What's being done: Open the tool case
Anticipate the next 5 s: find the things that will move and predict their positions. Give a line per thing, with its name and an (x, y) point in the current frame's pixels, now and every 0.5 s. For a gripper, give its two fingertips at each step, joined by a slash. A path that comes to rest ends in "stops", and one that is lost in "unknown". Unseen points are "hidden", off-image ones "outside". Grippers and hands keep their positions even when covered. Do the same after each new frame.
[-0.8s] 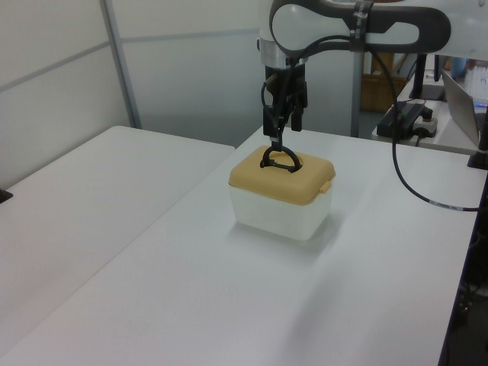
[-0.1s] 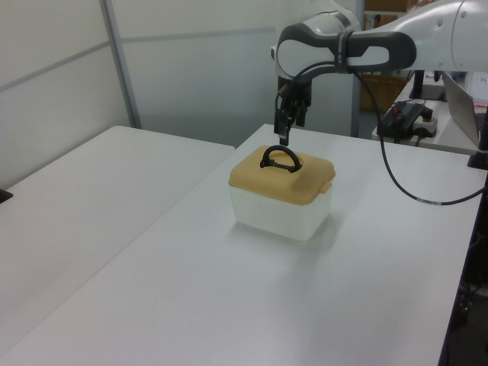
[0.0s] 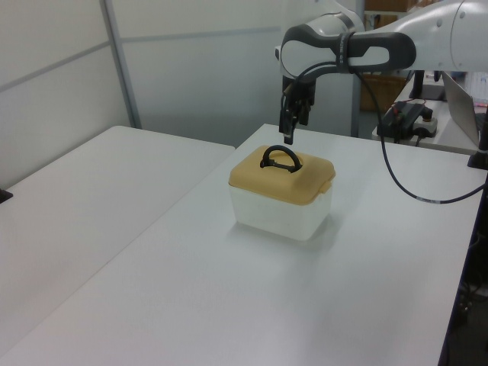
tan case lid with black handle: (282, 175) (282, 175) (282, 175) (284, 173) (286, 169) (247, 184) (229, 234) (218, 275) (213, 291) stops
gripper: (304, 125)/(290, 143) (297, 139)/(284, 157) (288, 149)/(278, 161) (288, 158)/(285, 160) (288, 153)/(287, 154) (252, 160)/(251, 161) (223, 220)/(222, 222) (215, 263)/(213, 265) (212, 275)/(210, 278) (214, 278)/(212, 281) (226, 235)/(213, 250)

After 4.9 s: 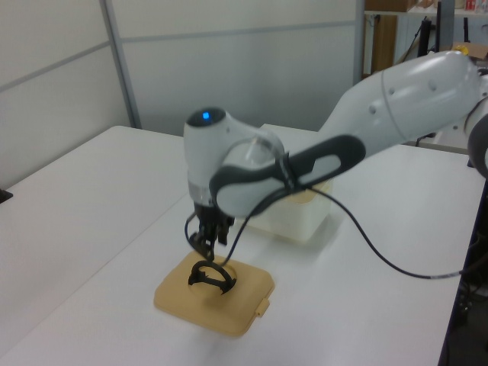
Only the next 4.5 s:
gripper: (221, 247)/(210, 260) (255, 176)/(237, 201) (287, 135)/(269, 155) (299, 120)/(280, 139) (299, 130)/(280, 147) (298, 138)/(279, 154) (299, 140)/(280, 156) (299, 141)/(280, 157) (302, 136)/(284, 154) (302, 133)/(283, 151)

